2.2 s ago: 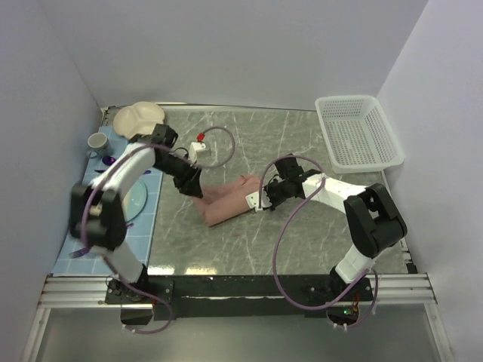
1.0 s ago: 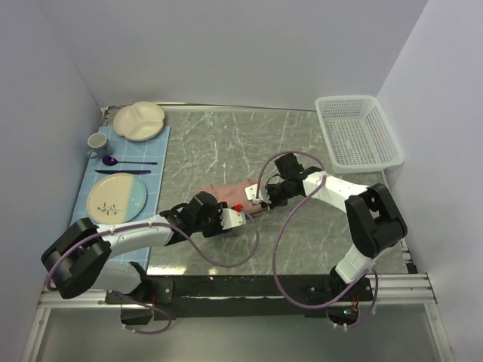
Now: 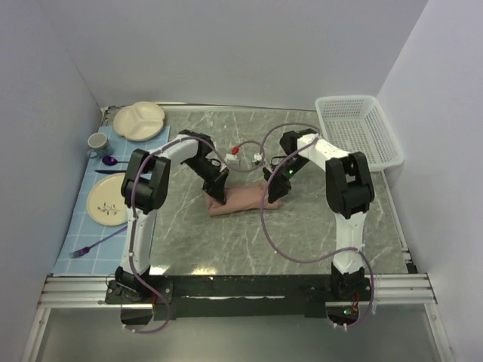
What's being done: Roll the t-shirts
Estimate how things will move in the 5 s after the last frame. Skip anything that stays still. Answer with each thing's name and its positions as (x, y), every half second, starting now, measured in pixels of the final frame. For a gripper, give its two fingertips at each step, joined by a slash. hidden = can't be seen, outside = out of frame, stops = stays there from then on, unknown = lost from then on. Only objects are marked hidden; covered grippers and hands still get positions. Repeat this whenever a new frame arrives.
pink t-shirt: (244, 199) (244, 198) (245, 195) (245, 195) (246, 195) (242, 200) (234, 194) (233, 191) stops
robot's left gripper: (225, 203)/(225, 203) (221, 198)/(222, 214) (223, 205)/(228, 223) (224, 199)/(229, 217) (225, 198)/(227, 202) (225, 206)/(225, 207) (216, 199)/(216, 199) (217, 194)/(217, 194) stops
robot's right gripper: (269, 202)/(269, 200) (271, 200)/(270, 199) (271, 201)/(271, 199) (271, 201)/(270, 200) (271, 201)/(270, 200) (269, 196)/(268, 194) (260, 189)/(260, 187) (257, 182)/(257, 181) (271, 189)/(274, 169) (260, 202)/(255, 178) (260, 199)/(252, 178)

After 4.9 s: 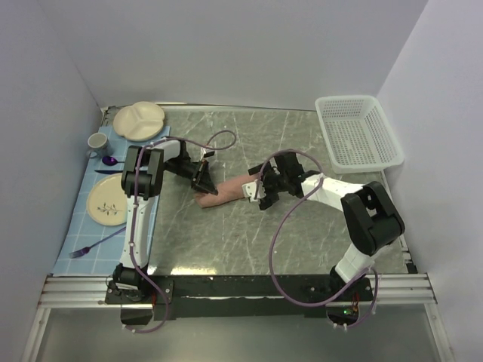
pink t-shirt: (231, 189) (229, 187) (227, 184) (234, 194) (239, 194) (245, 192) (248, 192) (250, 193) (251, 194) (250, 198) (248, 202)
robot's left gripper: (218, 194)/(218, 193) (219, 193)/(219, 192) (214, 190)/(216, 186) (190, 174)/(197, 192) (209, 191)/(212, 212) (218, 190)/(218, 207) (224, 191)/(224, 197) (225, 194)/(225, 199) (226, 195)/(226, 200) stops
robot's right gripper: (258, 195)/(252, 173) (258, 195)/(249, 175) (250, 180)/(246, 172) (258, 192)/(255, 186) (259, 195)/(256, 189) (262, 197)/(259, 191) (267, 203)/(263, 186) (268, 190)/(269, 168) (259, 197)/(256, 174) (255, 202)/(249, 180) (251, 209)/(246, 188)

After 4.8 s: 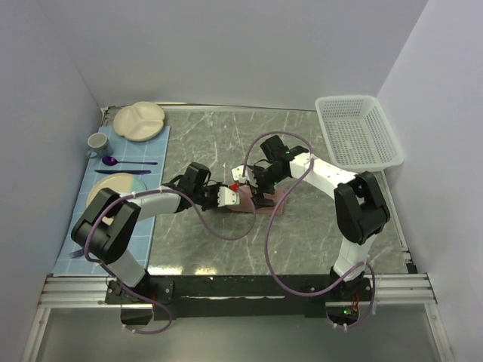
pink t-shirt: (249, 201) (248, 204) (246, 207) (244, 209) (242, 211) (239, 212) (242, 186) (276, 124) (311, 103) (323, 114) (330, 119)
robot's left gripper: (223, 198)/(224, 204) (222, 199)/(222, 205) (218, 204)/(218, 210) (216, 207)/(216, 213) (212, 209)/(213, 214) (207, 205)/(209, 216) (193, 177)/(201, 201) (157, 139)/(180, 161) (158, 140)/(182, 160) (167, 143)/(189, 163) (173, 146)/(193, 167)
robot's right gripper: (254, 208)/(248, 187) (244, 213)/(241, 191) (242, 216)/(240, 194) (240, 217)/(237, 196) (233, 222)/(232, 202) (228, 217)/(228, 209) (217, 194)/(218, 186) (277, 111)/(284, 106) (311, 102)/(320, 99) (321, 113)/(330, 111) (330, 116)/(338, 113)

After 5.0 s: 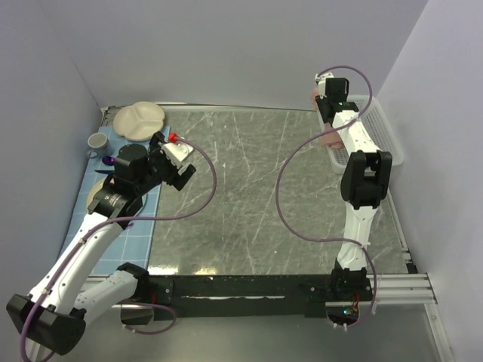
pink t-shirt: (330, 119) (337, 124) (343, 126) (341, 132) (340, 135) (333, 137) (324, 139) stops
white plastic basket: (358, 133) (358, 133) (358, 133) (358, 133) (354, 132) (346, 130) (337, 131) stops
robot's left gripper: (173, 146)/(193, 167) (177, 148)/(196, 169) (179, 150)/(198, 170) (181, 151)/(199, 172) (182, 153)/(200, 173) (183, 155)/(201, 175) (187, 156)/(204, 176) (210, 152)/(224, 171) (249, 143)/(254, 147) (282, 147)/(282, 147) (281, 154)/(281, 154)
robot's right gripper: (330, 116)/(338, 113) (338, 118)/(346, 115) (344, 123)/(351, 119) (340, 130)/(348, 126) (349, 133)/(356, 128) (333, 139)/(339, 135) (323, 141)/(332, 137) (308, 144)/(328, 138) (314, 133)/(334, 130) (312, 119)/(333, 116) (312, 130)/(333, 126)

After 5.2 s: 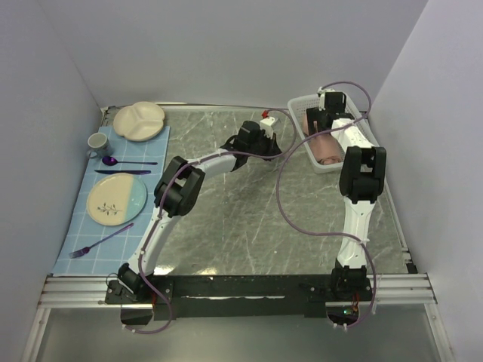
pink t-shirt: (321, 140) (322, 139) (322, 139) (321, 139) (321, 139) (321, 138) (325, 135) (332, 130) (333, 129) (321, 136) (313, 142)
robot's left gripper: (282, 153)/(282, 153) (281, 145)/(281, 145) (281, 146)/(281, 146) (278, 149)/(278, 149) (277, 148)/(277, 148) (277, 150)/(277, 150) (275, 152)/(275, 152) (268, 145)/(268, 145) (266, 150)/(266, 150) (267, 144)/(267, 144) (268, 146)/(268, 146)
robot's right gripper: (314, 131)/(335, 128) (312, 141)/(332, 138) (311, 143)/(331, 141) (312, 129)/(334, 128) (314, 131)/(335, 133) (316, 137)/(334, 141) (324, 140)/(327, 141) (323, 137)/(327, 136) (337, 126)/(340, 124) (317, 135)/(324, 131) (304, 143)/(322, 136)

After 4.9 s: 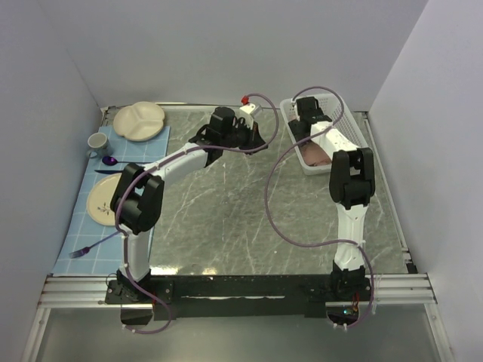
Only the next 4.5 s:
pink t-shirt: (312, 142) (315, 142) (317, 142) (320, 143) (326, 143) (330, 143) (333, 144) (337, 146) (340, 146) hidden
white plastic basket: (324, 133) (326, 133) (328, 133) (331, 133) (337, 133) (342, 131) (351, 134) (359, 138) stops
robot's left gripper: (268, 146)/(268, 146) (268, 147)/(268, 147) (273, 145)/(273, 145) (303, 149)/(303, 149) (297, 158)/(297, 158) (233, 132)/(240, 136) (202, 136)/(210, 138) (204, 131)/(212, 134) (198, 123)/(217, 132) (190, 129)/(211, 142)
robot's right gripper: (306, 142)/(324, 134) (306, 134)/(328, 131) (310, 121)/(333, 120) (309, 118)/(334, 121) (309, 120)/(334, 121) (311, 141)/(327, 135) (320, 140)/(320, 140) (327, 139)/(327, 139) (304, 125)/(321, 122) (286, 122)/(314, 118)

